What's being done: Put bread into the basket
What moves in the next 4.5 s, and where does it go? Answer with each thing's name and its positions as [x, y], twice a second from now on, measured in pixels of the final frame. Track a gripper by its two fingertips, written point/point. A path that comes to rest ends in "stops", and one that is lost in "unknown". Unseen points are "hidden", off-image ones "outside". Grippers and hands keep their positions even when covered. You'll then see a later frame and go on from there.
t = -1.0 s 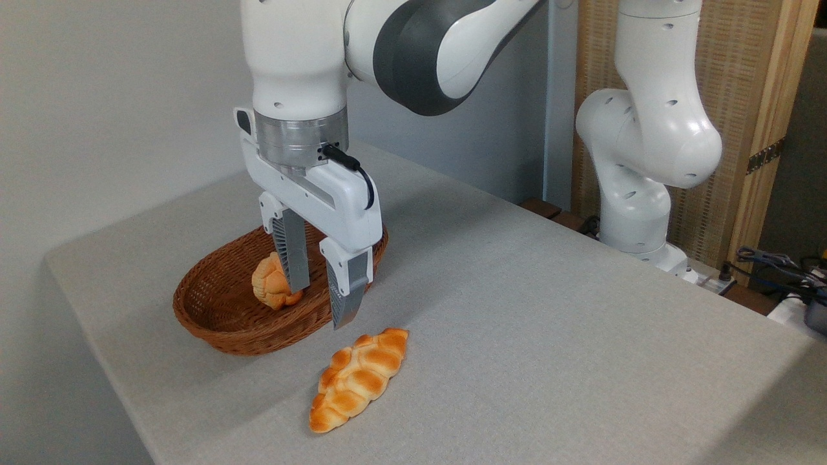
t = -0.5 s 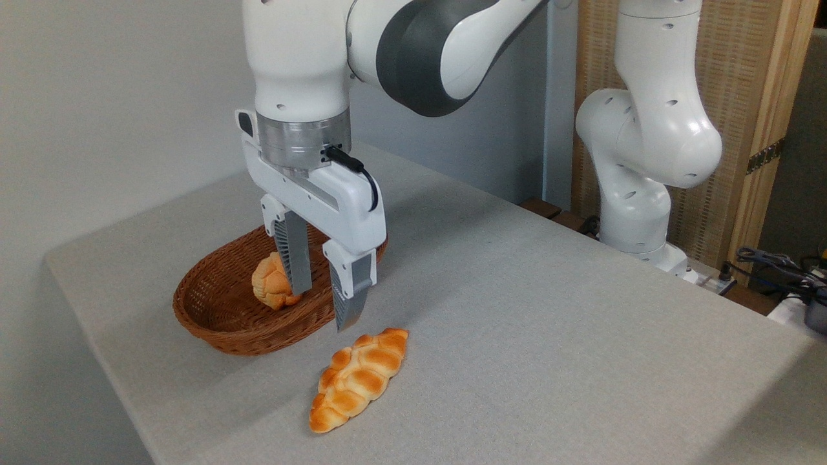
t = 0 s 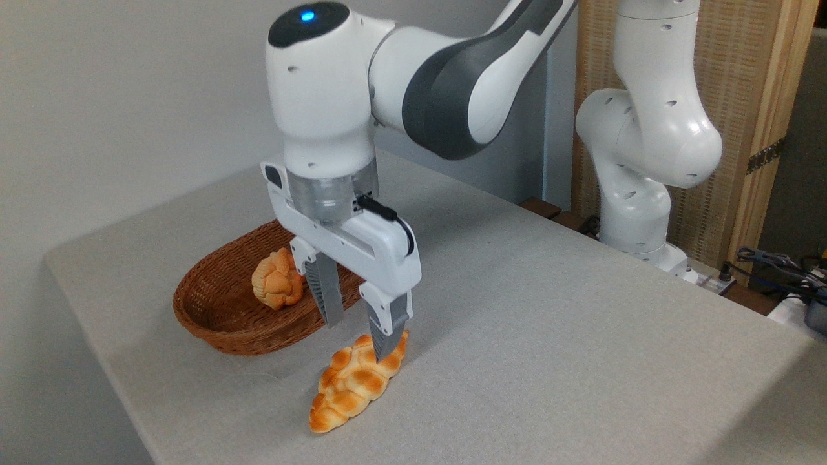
long braided bread: [359, 378] [359, 378] [354, 373] [358, 377] [351, 377] [317, 340] [275, 266] [277, 249] [271, 247] [241, 254]
robot gripper: [331, 325]/[380, 362] [337, 362]/[384, 393] [336, 363]/[381, 397] [341, 366]/[370, 387] [337, 364]/[363, 385] [305, 322]/[331, 342] [266, 253]/[286, 271] [272, 239]/[288, 257] [268, 233]/[293, 261] [245, 223]/[278, 256]

